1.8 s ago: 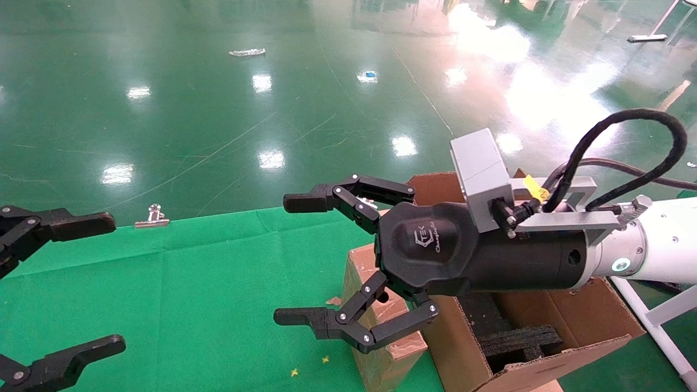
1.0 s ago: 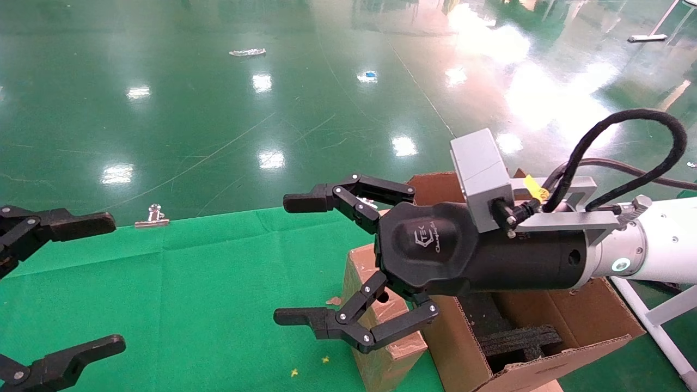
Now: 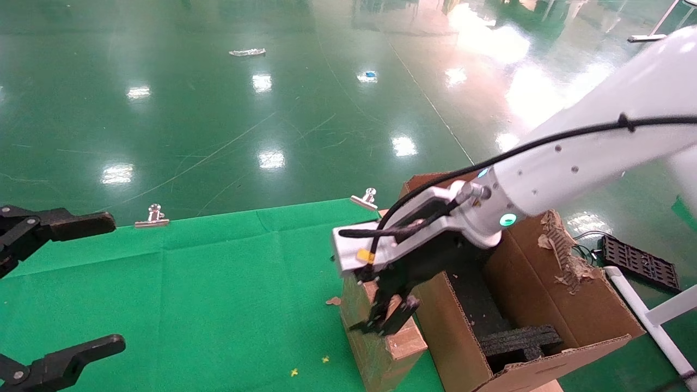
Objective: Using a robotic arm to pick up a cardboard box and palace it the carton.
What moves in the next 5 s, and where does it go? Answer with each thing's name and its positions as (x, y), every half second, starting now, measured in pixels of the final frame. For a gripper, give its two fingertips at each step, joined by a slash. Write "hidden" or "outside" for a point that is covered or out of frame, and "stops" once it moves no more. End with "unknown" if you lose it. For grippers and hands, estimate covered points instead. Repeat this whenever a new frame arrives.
small brown cardboard box: (380, 319) (380, 319) (380, 319) (380, 319) (380, 319) (383, 319) (383, 316) (392, 264) (447, 136) (490, 194) (533, 253)
robot's left gripper: outside/(25, 275) outside/(25, 275) outside/(25, 275) outside/(25, 275) outside/(25, 275) outside/(25, 276) (37, 389)/(32, 280) (54, 359)/(50, 295) (60, 332)/(59, 314) (61, 326)/(60, 320) (61, 326)/(60, 320)
robot's right gripper: (349, 332)/(335, 276) (392, 306)/(371, 255) (393, 315)/(377, 263) (375, 321)/(392, 279) (369, 331)/(391, 294) (373, 339)/(394, 301) (382, 337)/(397, 309) (366, 272)/(374, 261) (470, 155)/(476, 151) (540, 218)/(547, 216) (548, 256)/(555, 254)

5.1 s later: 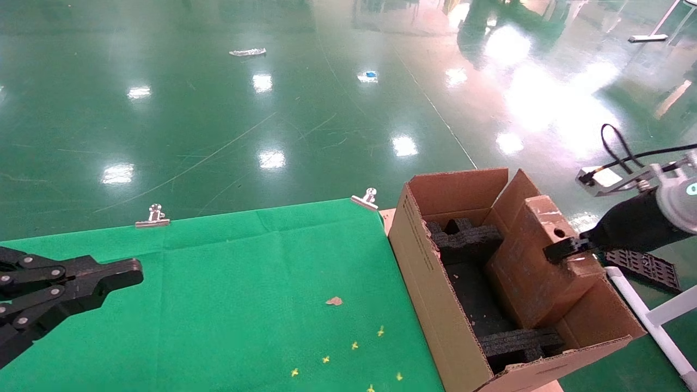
small brown cardboard box: (541, 265) (531, 271) (521, 278) (521, 275) (522, 287) (514, 290) (507, 293) (500, 295) stops
robot's left gripper: (61, 326)/(60, 320) (61, 326)/(60, 320) (61, 326)/(60, 320) (61, 329)/(60, 317) (57, 348)/(54, 302) (43, 380)/(38, 284) outside/(26, 276) stops
robot's right gripper: (546, 261)/(554, 259) (532, 276)/(539, 275) (517, 281)/(524, 279) (520, 282)/(528, 280) (516, 280)/(534, 275) (504, 233)/(532, 225) (509, 136)/(541, 121) (460, 130)/(487, 109) (387, 163)/(407, 135) (333, 206)/(348, 163) (299, 272)/(307, 203)

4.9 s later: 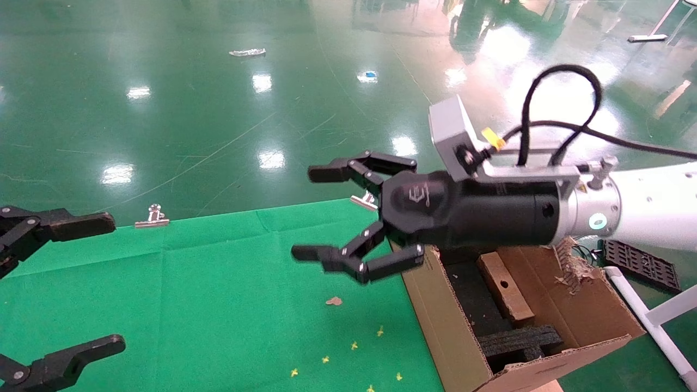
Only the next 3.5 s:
robot's right gripper: (304, 256)/(313, 193) (290, 326)/(292, 234) (290, 324)/(293, 232) (290, 320)/(293, 230) stops

